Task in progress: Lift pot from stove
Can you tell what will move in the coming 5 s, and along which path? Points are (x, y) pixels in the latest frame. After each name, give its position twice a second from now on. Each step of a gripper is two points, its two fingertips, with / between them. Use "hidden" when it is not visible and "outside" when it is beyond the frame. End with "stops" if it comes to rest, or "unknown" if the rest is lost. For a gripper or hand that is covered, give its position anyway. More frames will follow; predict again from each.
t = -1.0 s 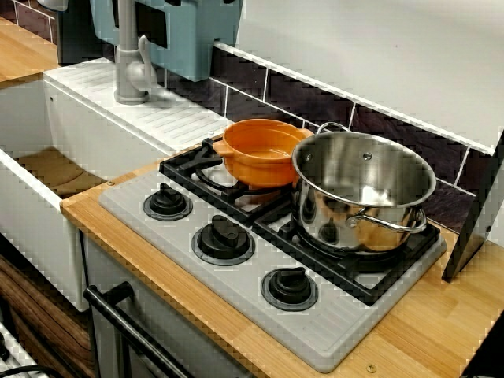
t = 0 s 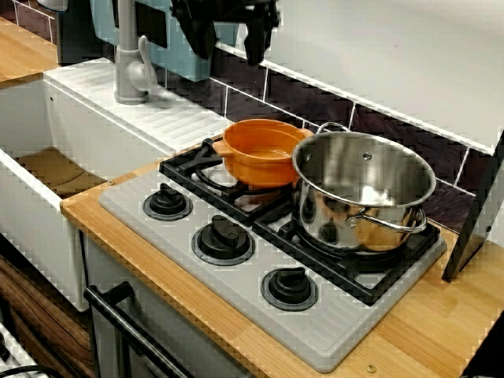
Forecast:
orange pot: (263, 153) (263, 153) (263, 153) (256, 149) (252, 153) (250, 153) (252, 132) (255, 99) (255, 75) (256, 41) (258, 16)
black robot gripper: (204, 57)/(254, 64) (209, 106)/(254, 116) (210, 129)/(250, 143) (213, 145)/(240, 151) (208, 155)/(221, 158) (203, 145)/(217, 148) (203, 120)/(218, 122) (204, 87)/(220, 89) (204, 65)/(220, 64) (203, 33)/(220, 29) (205, 12)/(222, 5)

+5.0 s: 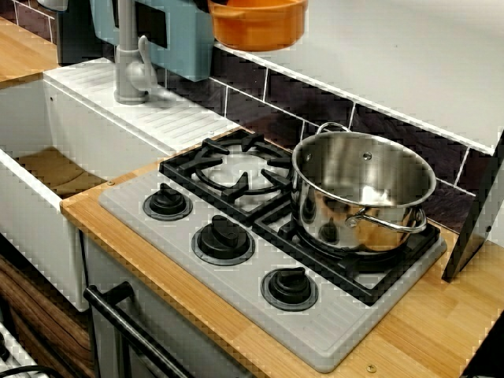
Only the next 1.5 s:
orange pot: (258, 16) (260, 9) (263, 6) (265, 6)
black robot gripper: (205, 12)/(222, 5) (207, 6)/(224, 0) (211, 2)/(228, 0) (213, 3)/(230, 0)

